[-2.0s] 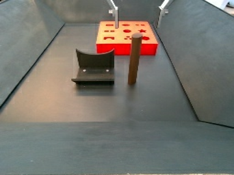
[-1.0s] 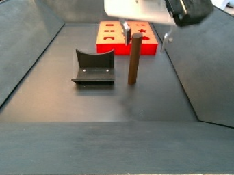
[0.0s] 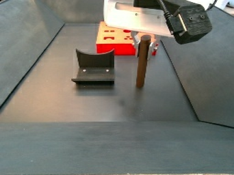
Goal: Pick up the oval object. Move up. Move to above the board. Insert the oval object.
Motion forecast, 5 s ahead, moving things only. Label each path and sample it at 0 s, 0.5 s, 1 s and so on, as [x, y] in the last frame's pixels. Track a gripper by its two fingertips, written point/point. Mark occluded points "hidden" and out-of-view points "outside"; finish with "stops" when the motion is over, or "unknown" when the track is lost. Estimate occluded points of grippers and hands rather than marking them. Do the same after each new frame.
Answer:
brown oval peg: [143, 61] [143, 61] [147, 46] [150, 32] [148, 21] [146, 10] [143, 4] hidden hidden [132, 4] [133, 8]
gripper: [136, 56]/[150, 58] [137, 56]/[150, 59] [140, 46]/[154, 49] [144, 23]/[160, 26] outside outside outside outside outside outside outside

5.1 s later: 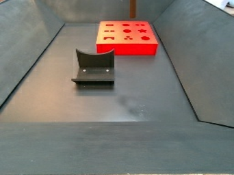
brown oval peg: [133, 9] [132, 9] [132, 10] [130, 9] [127, 10] [124, 10] [123, 11] [124, 12] [125, 12] stops
gripper: outside outside outside outside outside outside outside outside/[123, 0] outside/[124, 2] stops

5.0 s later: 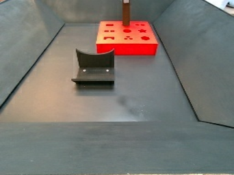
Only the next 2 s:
gripper: outside/[126, 2] [126, 3]/[127, 5] [127, 10]/[128, 12] [127, 11]/[129, 14] [127, 13]/[129, 16]

